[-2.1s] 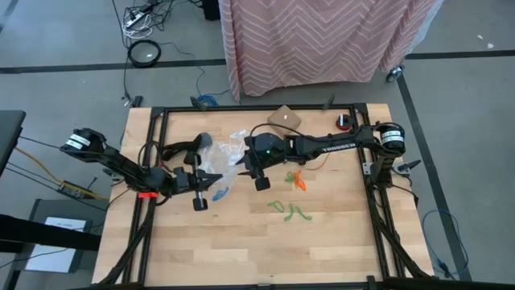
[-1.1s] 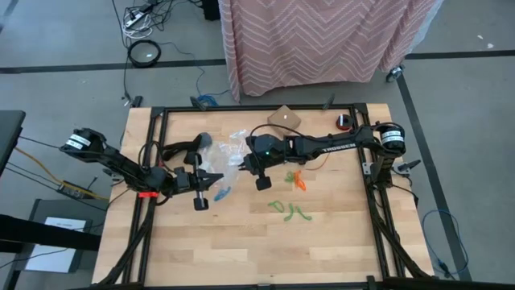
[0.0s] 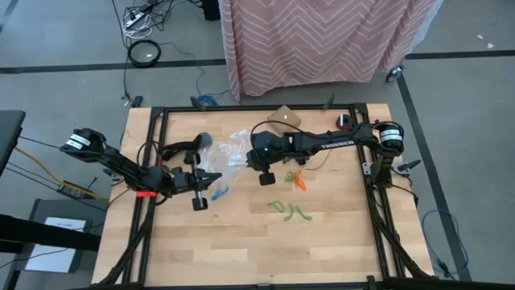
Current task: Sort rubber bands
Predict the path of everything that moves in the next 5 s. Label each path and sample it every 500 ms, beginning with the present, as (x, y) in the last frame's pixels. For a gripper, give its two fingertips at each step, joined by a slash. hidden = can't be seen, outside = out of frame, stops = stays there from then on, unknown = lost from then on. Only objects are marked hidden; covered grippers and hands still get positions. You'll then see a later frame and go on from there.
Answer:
robot's left gripper: (221, 175)/(221, 175) (222, 175)/(222, 175) (223, 176)/(223, 176) (222, 177)/(222, 177) (224, 179)/(224, 179) (224, 178)/(224, 178) (223, 177)/(223, 177) (220, 174)/(220, 174) (223, 166)/(224, 167) (231, 164)/(234, 172) (223, 162)/(226, 171)
robot's right gripper: (247, 167)/(246, 164) (242, 170)/(240, 160) (240, 174)/(237, 164) (237, 173)/(235, 165) (236, 170)/(236, 169) (238, 170)/(238, 170) (239, 170)/(239, 169) (242, 170)/(242, 169) (244, 168)/(244, 167) (245, 162)/(245, 161) (246, 159)/(246, 158)

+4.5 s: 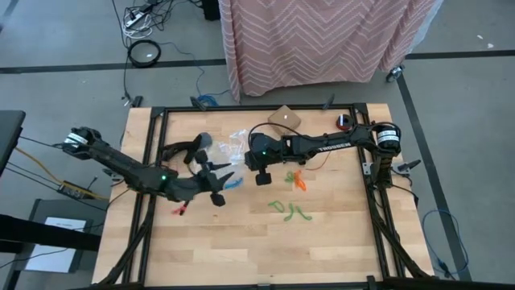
clear plastic bag with blue rubber bands: (228, 168) (227, 166) (227, 165) (227, 165) (227, 164) (226, 163) (225, 161) (225, 161) (225, 159) stops
robot's left gripper: (231, 164)/(234, 172) (223, 162)/(226, 171) (229, 163)/(231, 171) (231, 163)/(232, 166) (228, 161)/(228, 162) (224, 157)/(224, 158) (220, 153)/(220, 153) (218, 153)/(218, 153) (217, 151)/(217, 152) (218, 154)/(218, 154) (221, 157)/(221, 157)
robot's right gripper: (245, 162)/(245, 161) (246, 159)/(246, 158) (246, 160)/(246, 159) (246, 161)/(245, 160) (245, 161)/(245, 160) (245, 160)/(245, 159) (246, 160)/(246, 159) (247, 160)/(247, 159) (247, 163)/(247, 159) (243, 154)/(242, 147) (242, 154)/(242, 147)

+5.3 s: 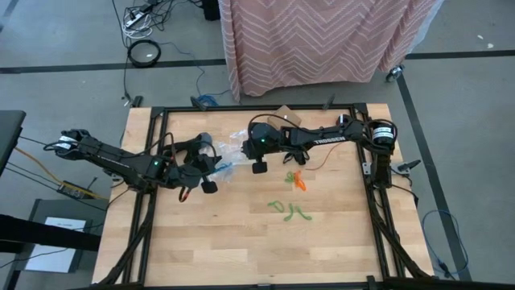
clear plastic bag with blue rubber bands: (224, 155) (224, 156) (224, 155) (219, 154) (214, 153) (204, 157) (192, 169) (188, 184) (189, 196) (192, 205) (192, 209)
robot's left gripper: (221, 157)/(221, 157) (221, 156)/(221, 156) (219, 154)/(219, 154) (217, 153)/(217, 153) (218, 149)/(218, 149) (191, 147)/(191, 147) (199, 167)/(199, 167) (187, 199)/(187, 199) (189, 211)/(189, 213) (190, 220)/(190, 224) (203, 216)/(202, 222)
robot's right gripper: (242, 151)/(242, 149) (243, 150)/(243, 149) (245, 150)/(245, 149) (250, 147)/(250, 145) (254, 133)/(254, 129) (251, 130)/(252, 127) (245, 139)/(246, 136) (244, 143)/(245, 139) (241, 144)/(241, 140) (240, 148)/(240, 143) (237, 153)/(237, 146)

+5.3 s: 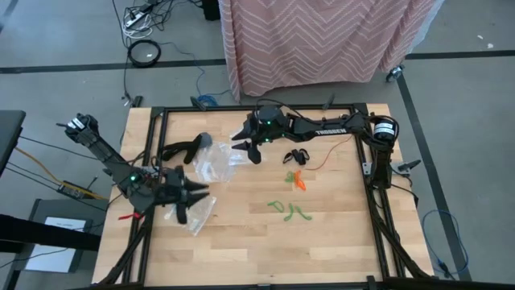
robot's left gripper: (209, 186)/(210, 193) (214, 162)/(217, 169) (206, 142)/(207, 149) (206, 147)/(208, 154) (209, 147)/(212, 152) (216, 152)/(218, 157) stops
robot's right gripper: (232, 147)/(232, 140) (228, 132)/(228, 125) (279, 149)/(276, 141) (296, 144)/(296, 137) (278, 149)/(280, 142) (265, 156)/(267, 149) (255, 164)/(255, 156) (254, 165)/(254, 157) (253, 162)/(254, 155) (255, 160)/(255, 153) (258, 155)/(260, 148)

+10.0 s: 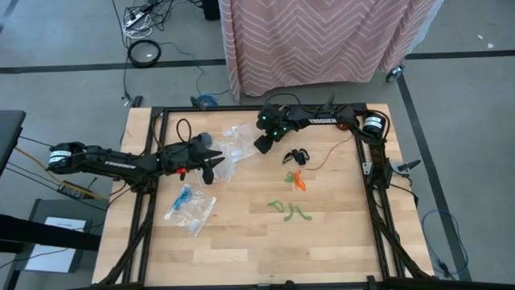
empty clear plastic bag: (242, 141) (242, 141) (243, 141) (245, 142) (248, 150) (253, 162) (253, 162) (254, 162) (253, 164) stops
robot's left gripper: (223, 153)/(225, 158) (223, 154)/(225, 159) (228, 126)/(231, 131) (234, 116)/(238, 119) (242, 132)/(246, 135) (247, 140)/(250, 144) (247, 140)/(250, 143) (247, 139)/(250, 143) (249, 141)/(251, 145) (242, 126)/(245, 131) (246, 138)/(248, 144)
robot's right gripper: (261, 146)/(266, 141) (258, 147)/(262, 143) (247, 152)/(250, 149) (263, 129)/(266, 123) (278, 147)/(279, 141) (279, 163)/(282, 157) (278, 161)/(281, 155) (276, 163)/(278, 159) (274, 159)/(274, 159) (275, 162)/(275, 162) (283, 170)/(282, 163)

